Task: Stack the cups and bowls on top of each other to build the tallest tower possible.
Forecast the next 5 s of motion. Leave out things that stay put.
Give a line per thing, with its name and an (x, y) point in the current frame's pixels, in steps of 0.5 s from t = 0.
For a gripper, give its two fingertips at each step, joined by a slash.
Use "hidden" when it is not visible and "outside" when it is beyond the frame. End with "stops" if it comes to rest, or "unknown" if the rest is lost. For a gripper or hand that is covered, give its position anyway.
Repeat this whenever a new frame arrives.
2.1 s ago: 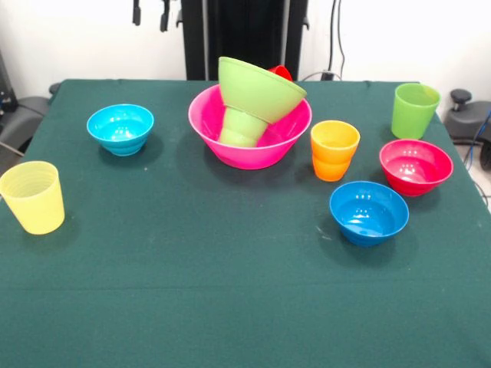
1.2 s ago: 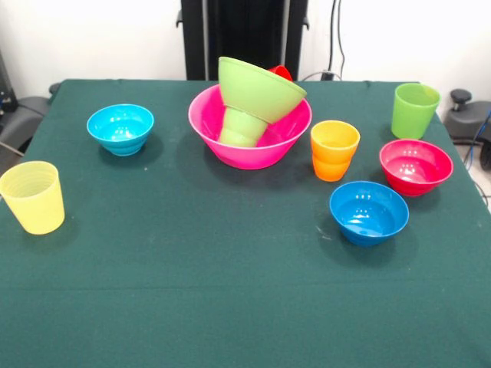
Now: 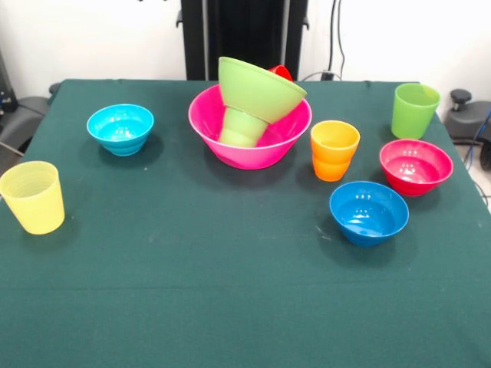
robot gripper: (140, 0)/(165, 0) (142, 3)/(167, 2) (138, 14)/(163, 13) (139, 30)/(163, 28) (146, 50)/(170, 46) (156, 68)/(180, 60) (163, 76)/(187, 65) (165, 86)/(189, 76) (164, 93)/(188, 84) (150, 103)/(175, 97) (141, 110)/(168, 107)

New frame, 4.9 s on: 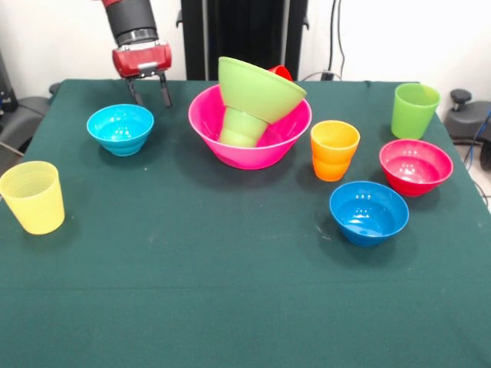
robot gripper: (141, 109)/(168, 106) (138, 114)/(169, 113) (145, 119)/(174, 117) (157, 120)/(182, 111) (157, 97)/(182, 84) (140, 81)/(166, 70) (125, 78)/(153, 67) (116, 83)/(146, 73) (116, 92)/(149, 84) (114, 93)/(148, 86) (109, 87)/(143, 79)

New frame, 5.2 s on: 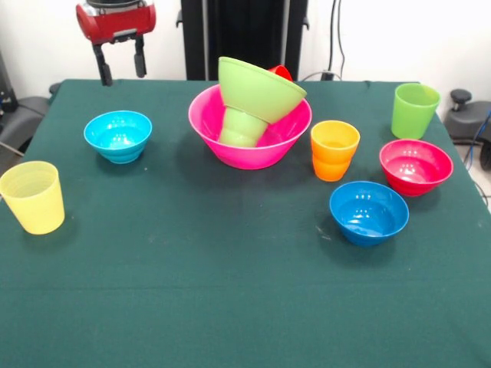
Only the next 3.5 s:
robot gripper: (107, 84)/(141, 76) (104, 88)/(138, 80) (97, 95)/(133, 88) (94, 103)/(131, 97) (94, 112)/(130, 106) (99, 119)/(134, 113) (108, 117)/(142, 112) (115, 120)/(149, 114)

